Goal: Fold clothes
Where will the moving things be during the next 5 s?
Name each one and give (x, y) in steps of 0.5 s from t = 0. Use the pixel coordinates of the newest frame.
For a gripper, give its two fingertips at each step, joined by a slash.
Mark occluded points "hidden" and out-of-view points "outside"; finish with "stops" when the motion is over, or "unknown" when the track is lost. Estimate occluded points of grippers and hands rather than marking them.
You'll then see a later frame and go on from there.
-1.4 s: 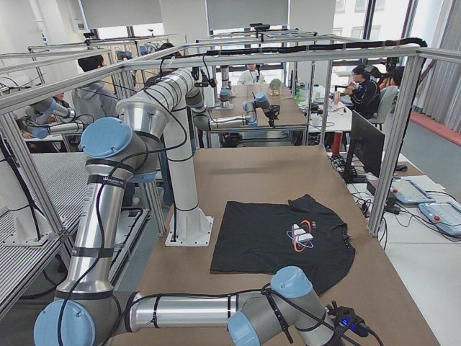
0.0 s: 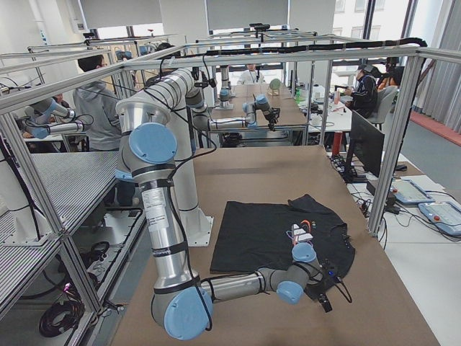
left gripper: (326, 312)/(332, 310) (322, 311)/(328, 308) (318, 308)/(324, 306) (315, 298)/(320, 296) (313, 281)/(317, 280) (312, 266)/(314, 265) (311, 255)/(313, 255) (309, 251)/(312, 250) (307, 252)/(312, 251) (303, 253)/(308, 251) (298, 253)/(303, 251)
right gripper: (271, 131)/(274, 130) (271, 132)/(275, 131) (272, 132)/(275, 132) (272, 132)/(275, 132) (272, 132)/(275, 132) (272, 133)/(275, 133) (272, 134)/(276, 134) (276, 139)/(280, 139) (283, 148)/(287, 148) (293, 165)/(297, 165) (305, 186)/(308, 186)

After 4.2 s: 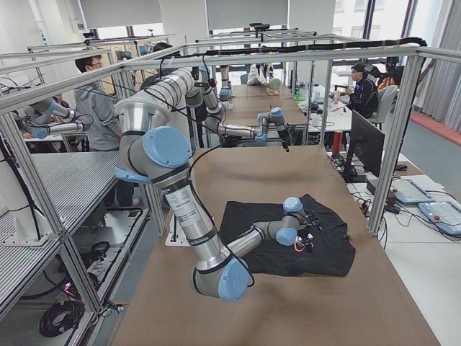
left gripper: (307, 252)/(312, 251) (302, 253)/(307, 251) (297, 253)/(302, 252) (296, 253)/(301, 251) (296, 252)/(301, 251) (293, 251)/(298, 250) (291, 252)/(296, 250) (290, 253)/(295, 252) stops
right gripper: (286, 151)/(289, 151) (297, 172)/(301, 172) (307, 191)/(311, 191) (306, 194)/(309, 194) (305, 196)/(307, 196) (304, 197)/(306, 197) (303, 201)/(305, 201) (302, 207)/(304, 207) (302, 209)/(305, 209) (302, 210)/(306, 209) (306, 211)/(310, 210)

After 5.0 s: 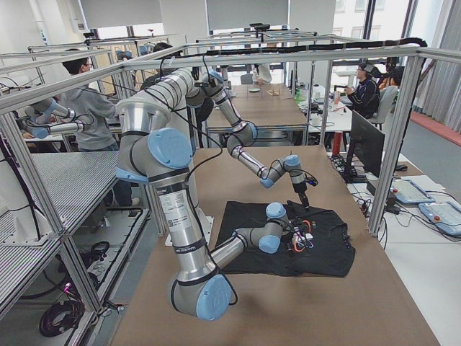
left gripper: (290, 257)/(295, 255) (265, 256)/(270, 256) (240, 256)/(245, 256) (224, 260)/(229, 260) (214, 267)/(219, 266) (209, 271)/(213, 269) (210, 270)/(214, 269) (211, 270)/(214, 269) (212, 270)/(214, 269) (212, 270)/(215, 270) (212, 267)/(214, 266)
right gripper: (306, 211)/(310, 210) (292, 206)/(295, 205) (277, 202)/(280, 200) (271, 201)/(273, 199) (269, 203)/(272, 201) (262, 203)/(265, 202) (249, 202)/(252, 200) (240, 201)/(243, 200) (234, 201)/(237, 200) (228, 201)/(231, 200) (226, 199)/(229, 198)

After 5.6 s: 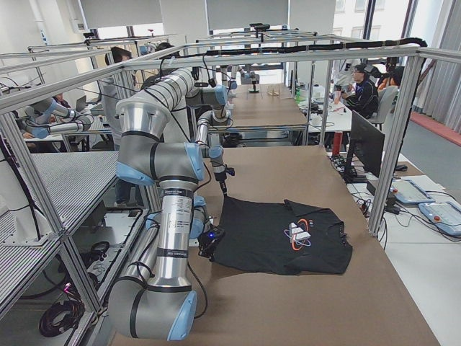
black printed T-shirt: (281, 238) (285, 238) (289, 238) (297, 237) (304, 236) (309, 236) (310, 237) stops
left gripper: (211, 262)/(213, 261) (224, 256)/(226, 255) (239, 251)/(241, 250) (269, 250)/(271, 249) (298, 249)/(300, 248) (319, 251)/(321, 250) (329, 258)/(331, 257) (333, 261)/(336, 260) (335, 263)/(338, 262) (336, 265)/(341, 264) (317, 267)/(322, 266)
right gripper: (224, 196)/(226, 195) (239, 195)/(241, 194) (254, 193)/(256, 192) (270, 187)/(272, 186) (285, 182)/(288, 181) (299, 182)/(301, 181) (308, 188)/(311, 187) (312, 190)/(314, 189) (314, 191)/(317, 190) (315, 192)/(319, 191) (317, 193)/(320, 192)

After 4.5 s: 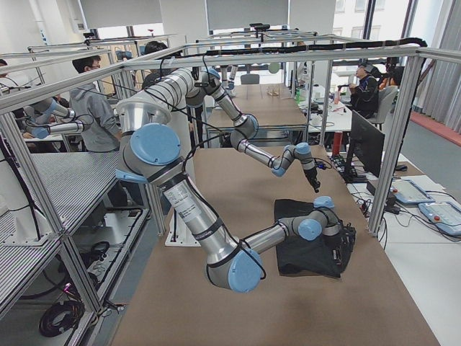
black printed T-shirt: (312, 239) (312, 239) (312, 239) (312, 239) (312, 239) (312, 239) (309, 239) (299, 241) (290, 242) (281, 243) (273, 244)
left gripper: (336, 265)/(341, 264) (316, 267)/(321, 266) (296, 269)/(301, 269) (276, 270)/(281, 271) (274, 271)/(279, 272) (275, 270)/(279, 271) (273, 266)/(275, 267) (261, 257)/(263, 258) (251, 252)/(253, 253) (245, 255)/(247, 256) (239, 259)/(241, 259)
right gripper: (316, 192)/(319, 191) (317, 193)/(320, 192) (318, 194)/(321, 193) (319, 195)/(323, 194) (320, 195)/(323, 193) (320, 194)/(323, 193) (320, 194)/(323, 193) (320, 194)/(323, 193) (316, 195)/(319, 193) (305, 195)/(309, 193) (294, 195)/(298, 194)

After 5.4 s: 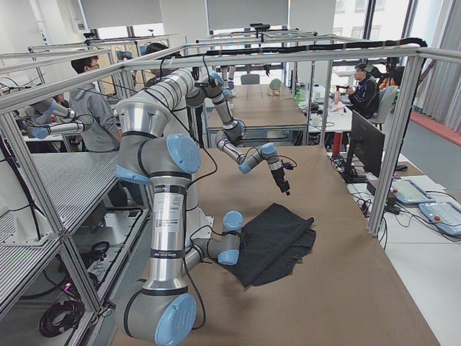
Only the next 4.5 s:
black printed T-shirt: (267, 245) (267, 245) (268, 246) (273, 243) (280, 239) (287, 235) (292, 233) stops
left gripper: (234, 261)/(236, 262) (236, 260)/(238, 261) (237, 260)/(239, 260) (238, 258)/(240, 259) (239, 256)/(241, 256) (240, 253)/(242, 254) (240, 251)/(243, 252) (241, 249)/(244, 250) (247, 245)/(251, 245) (255, 240)/(260, 240)
right gripper: (287, 195)/(290, 194) (281, 200)/(285, 199) (276, 205)/(279, 204) (284, 206)/(286, 204) (300, 204)/(303, 202) (316, 202)/(319, 201) (327, 203)/(329, 202) (332, 208)/(335, 207) (334, 206)/(338, 204) (335, 199)/(338, 197)

